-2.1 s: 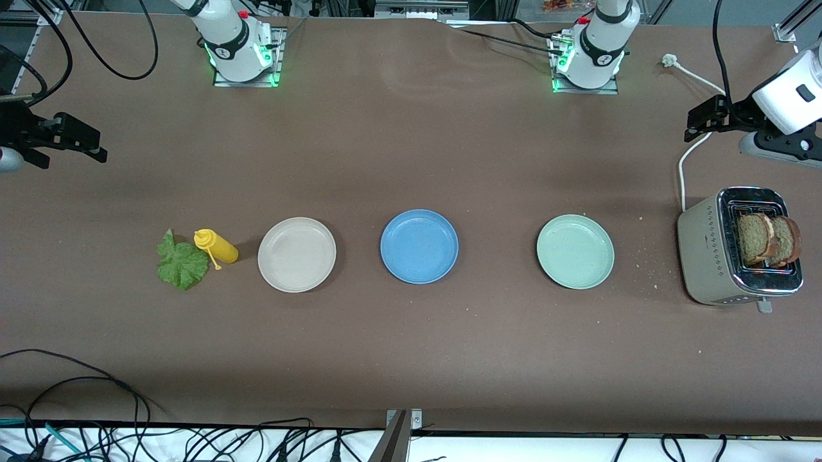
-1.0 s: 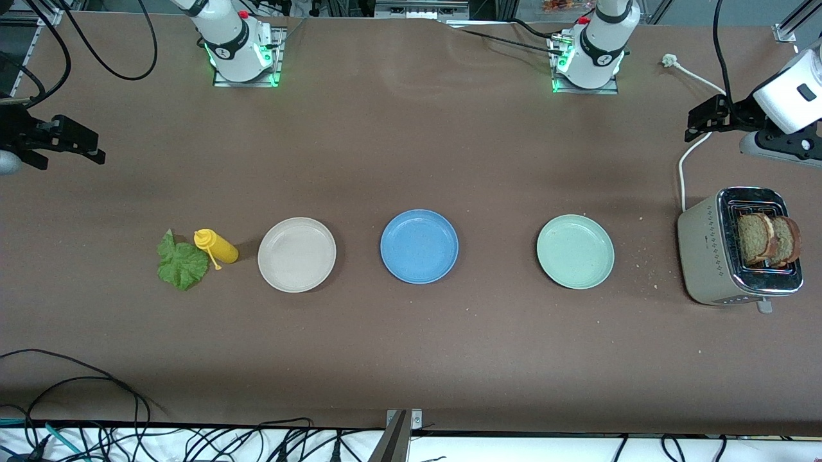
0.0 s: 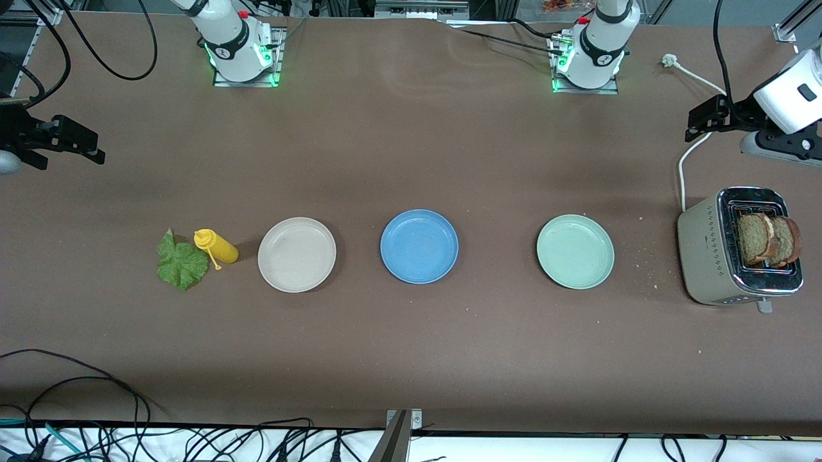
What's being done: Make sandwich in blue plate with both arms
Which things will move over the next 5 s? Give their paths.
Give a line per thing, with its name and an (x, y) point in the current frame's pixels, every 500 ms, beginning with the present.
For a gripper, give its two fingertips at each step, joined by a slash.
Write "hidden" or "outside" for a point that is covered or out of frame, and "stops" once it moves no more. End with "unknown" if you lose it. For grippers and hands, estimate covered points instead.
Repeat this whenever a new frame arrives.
robot's left gripper: (689, 137)/(740, 148) (689, 137)/(740, 148) (686, 140)/(736, 152) (680, 146)/(730, 158) (682, 146)/(731, 158) (681, 150)/(731, 161) (686, 153)/(737, 164) (691, 154)/(743, 162) stops

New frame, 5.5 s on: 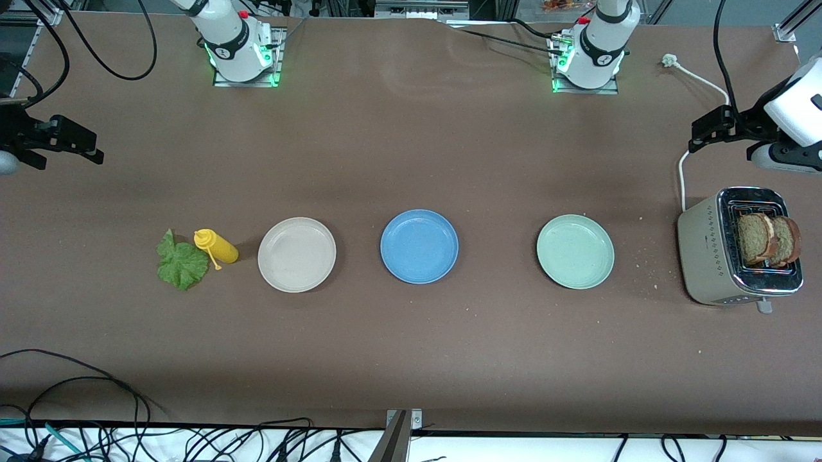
bread slice: (751, 239) (751, 239) (751, 239) (751, 239) (751, 239) (751, 239) (751, 239) (751, 239) (752, 237) (758, 220) (657, 204)
robot's left gripper: (692, 147)/(745, 155) (692, 146)/(745, 154) (694, 146)/(747, 153) (695, 146)/(748, 154) (716, 161)/(768, 164) (750, 211)/(796, 219) (737, 238)/(776, 244) (739, 237)/(763, 242) (752, 236)/(757, 237) (776, 214)/(780, 215) (674, 197)/(677, 198)

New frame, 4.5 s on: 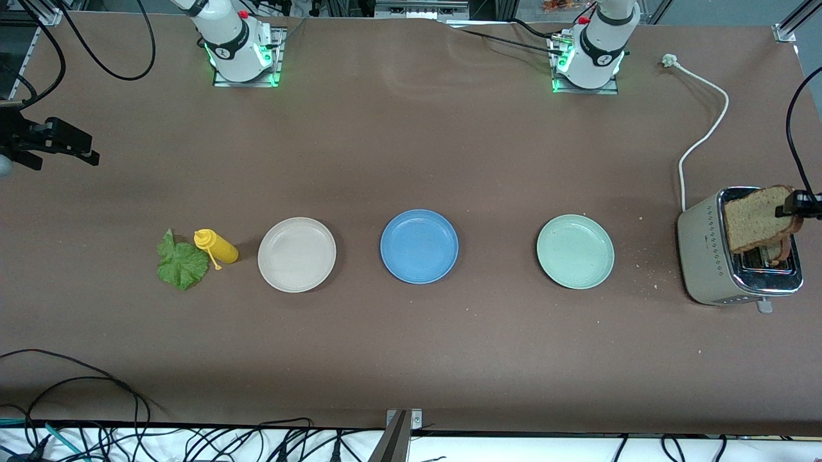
bread slice: (759, 218) (646, 205) (504, 217) (468, 232) (432, 246) stops
robot's left gripper: (774, 212)/(778, 213) (662, 196)/(665, 198) (514, 214)/(516, 215) (452, 240)/(454, 241) (439, 245)/(441, 246) (430, 240)/(438, 244) (447, 242)/(464, 255) (482, 246)/(505, 265) (564, 234)/(597, 256) (640, 187)/(687, 205) (671, 159)/(723, 176)
robot's right gripper: (42, 164)/(95, 161) (42, 165)/(95, 161) (43, 165)/(96, 161) (41, 165)/(94, 162) (32, 166)/(85, 164) (33, 167)/(85, 165) (30, 167)/(82, 166) (35, 168)/(85, 166) (58, 180)/(106, 177) (77, 209)/(121, 205) (113, 244)/(153, 239)

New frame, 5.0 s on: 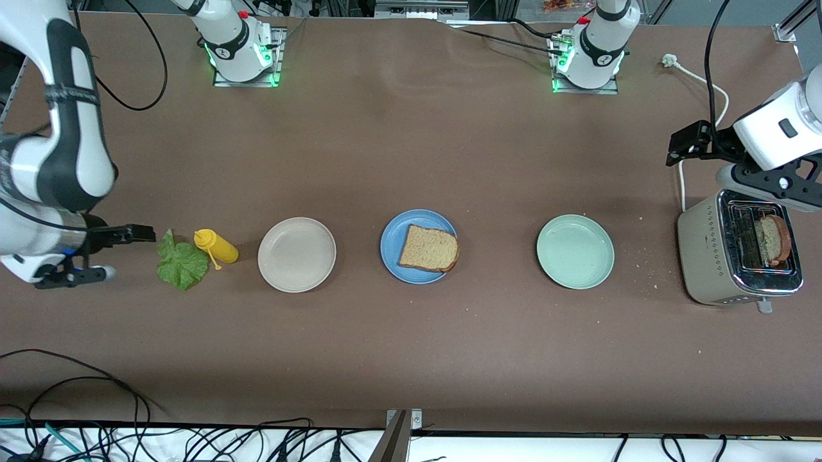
green lettuce leaf: (181, 262) (181, 262) (181, 262) (179, 262) (175, 256) (159, 240) (144, 216) (167, 204) (216, 200) (272, 207) (332, 215)
robot's left gripper: (671, 160)/(722, 176) (684, 145)/(738, 158) (696, 142)/(749, 154) stops
robot's right gripper: (111, 243)/(151, 238) (137, 257)/(173, 250) (145, 268)/(178, 260) (157, 271)/(175, 264) (162, 264)/(164, 263) (147, 247)/(148, 246) (127, 220)/(129, 219) (134, 211)/(136, 210) (199, 206)/(201, 206) (257, 211)/(259, 210) (322, 221)/(324, 221)

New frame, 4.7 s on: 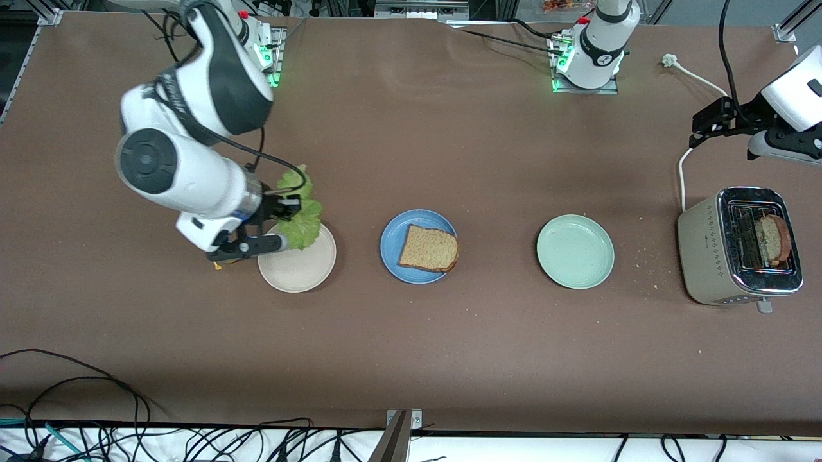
green lettuce leaf: (297, 212) (359, 218) (413, 224) (431, 240) (432, 247) (427, 253) (423, 254) stops
robot's right gripper: (283, 217)/(285, 217) (348, 221)/(350, 221) (402, 226)/(403, 226) (418, 240)/(420, 241) (420, 243)/(422, 244) (404, 248)/(430, 254) (392, 253)/(426, 257) (352, 256)/(390, 252) (296, 243)/(334, 229) (236, 230)/(270, 205) (187, 232)/(211, 199)

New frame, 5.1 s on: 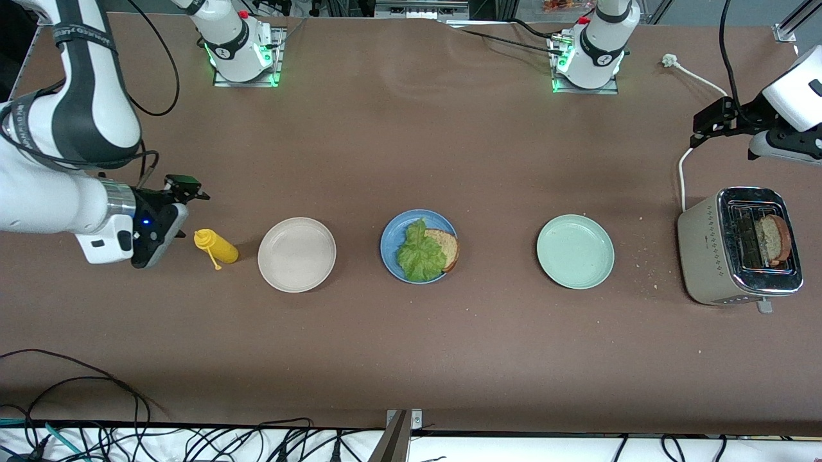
yellow mustard bottle: (217, 246) (217, 246) (217, 246) (217, 246) (217, 246) (217, 246) (217, 246) (221, 249) (229, 255) (238, 261) (274, 258)
robot's right gripper: (182, 232)/(205, 198) (168, 236)/(180, 197) (160, 245)/(162, 207) (182, 251)/(180, 216) (210, 260)/(209, 229) (215, 266)/(216, 235) (229, 270)/(231, 238) (239, 263)/(240, 248) (245, 267)/(245, 262) (247, 264)/(247, 262) (268, 254)/(269, 252)

